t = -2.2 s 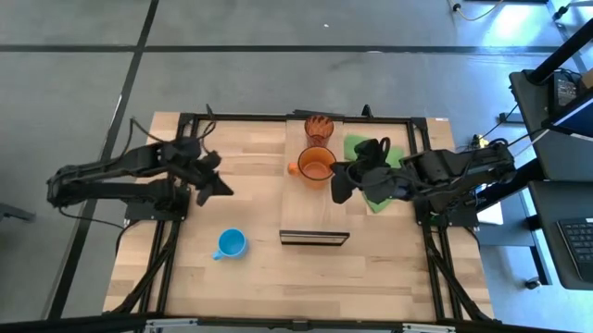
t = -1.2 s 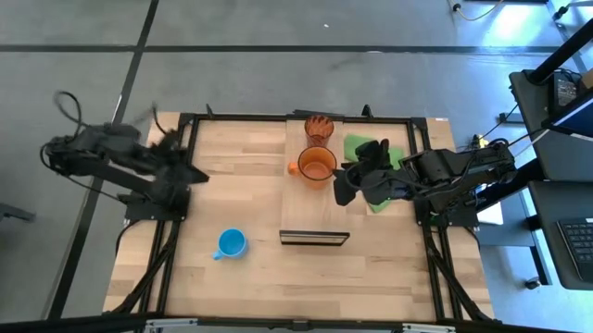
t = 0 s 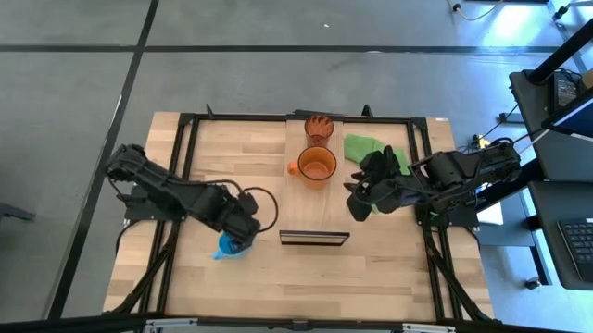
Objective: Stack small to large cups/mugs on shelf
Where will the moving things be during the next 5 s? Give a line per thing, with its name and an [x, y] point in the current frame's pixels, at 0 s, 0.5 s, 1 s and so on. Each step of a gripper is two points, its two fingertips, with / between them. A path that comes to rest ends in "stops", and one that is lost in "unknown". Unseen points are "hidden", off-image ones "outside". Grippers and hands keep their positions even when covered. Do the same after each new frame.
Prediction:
blue mug: [232, 244] [232, 244] [232, 244] [232, 244] [232, 244] [232, 244] [232, 245] [233, 247] [233, 247] [246, 230] [280, 210]
robot's left gripper: [238, 223]/[239, 225] [226, 234]/[226, 236] [226, 233]/[226, 235] [228, 232]/[229, 233] [229, 232]/[229, 234] [227, 235]/[228, 236] [228, 233]/[229, 235] [228, 232]/[230, 236] [230, 234]/[231, 237] [244, 225]/[245, 226] [280, 187]/[280, 188]

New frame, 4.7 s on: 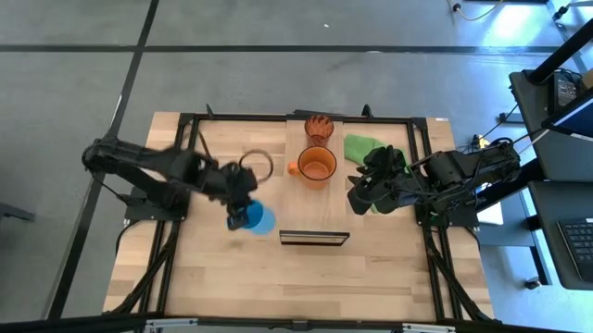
blue mug: [255, 217] [296, 204] [308, 206] [313, 207] [316, 206] stops
robot's left gripper: [254, 204]/[254, 204] [299, 189]/[299, 189] [314, 191]/[314, 191] [319, 190]/[319, 191] [321, 191]/[320, 194] [322, 186]/[322, 191] [314, 174]/[314, 180] [254, 165]/[253, 172] [264, 194]/[262, 201] [215, 159]/[213, 165] [221, 163]/[221, 167]
robot's right gripper: [349, 178]/[357, 170] [351, 171]/[360, 165] [360, 156]/[370, 152] [360, 156]/[370, 152] [360, 156]/[371, 153] [361, 156]/[372, 152] [361, 157]/[372, 153] [330, 201]/[334, 189] [323, 222]/[321, 210] [387, 176]/[385, 165] [389, 174]/[389, 164]

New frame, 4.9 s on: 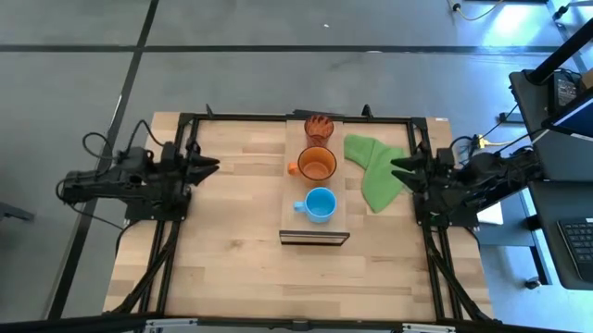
robot's left gripper: [220, 162]/[219, 166] [228, 166]/[228, 170] [230, 172]/[230, 176] stops
robot's right gripper: [391, 172]/[390, 162] [383, 179]/[383, 169] [384, 179]/[383, 170] [382, 179]/[382, 170] [382, 180]/[382, 169] [393, 174]/[393, 165] [391, 175]/[391, 166] [386, 181]/[385, 172] [385, 190]/[383, 180] [385, 197]/[382, 187] [385, 195]/[382, 185]

